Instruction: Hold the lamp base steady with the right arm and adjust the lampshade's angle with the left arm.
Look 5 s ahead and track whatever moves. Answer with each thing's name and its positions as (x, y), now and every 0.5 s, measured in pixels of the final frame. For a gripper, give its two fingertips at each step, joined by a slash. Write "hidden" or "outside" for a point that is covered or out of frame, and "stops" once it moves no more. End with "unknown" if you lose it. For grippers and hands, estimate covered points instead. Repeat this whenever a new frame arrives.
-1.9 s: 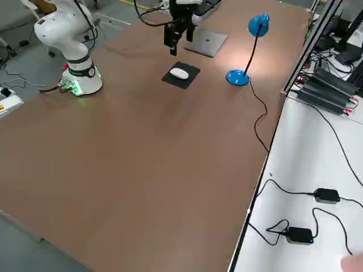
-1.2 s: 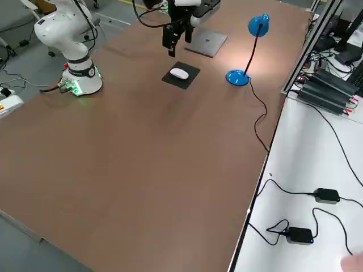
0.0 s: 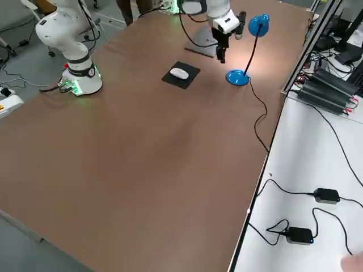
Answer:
left gripper: (223, 63)/(220, 59) (234, 71)/(234, 67) (240, 75)/(241, 72) (243, 76)/(244, 74) stops
right gripper: outside outside outside outside outside (256, 6)/(273, 9) (256, 11)/(274, 14) (256, 15)/(273, 18) (255, 19)/(272, 22) (255, 21)/(271, 24) (255, 21)/(270, 24)

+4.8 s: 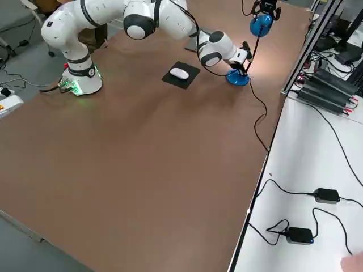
blue lampshade: (260, 26) (260, 25) (259, 25) (259, 25) (259, 24) (258, 24) (257, 24) (256, 23) (255, 22) stops
right gripper: (255, 21)/(270, 24) (255, 20)/(269, 24) (255, 19)/(269, 24) (255, 20)/(269, 24) (256, 20)/(268, 24) (256, 20)/(268, 25) (256, 20)/(267, 25) (257, 21)/(265, 26) (257, 22)/(264, 26) stops

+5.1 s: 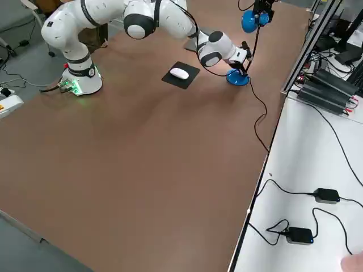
left gripper: (244, 76)/(245, 74) (244, 76)/(245, 74) (244, 76)/(245, 74) (244, 76)/(245, 74) (244, 76)/(245, 74) (245, 78)/(246, 76) (245, 79)/(247, 77) (245, 79)/(247, 77) (244, 77)/(246, 75) (244, 76)/(245, 74) (231, 76)/(231, 73)
right gripper: (256, 23)/(261, 25) (256, 23)/(261, 24) (256, 20)/(264, 20) (256, 17)/(266, 17) (256, 14)/(268, 14) outside outside outside outside outside outside

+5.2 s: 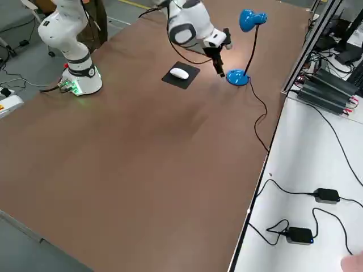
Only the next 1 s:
left gripper: (222, 77)/(221, 74) (202, 68)/(208, 59) (183, 59)/(195, 45)

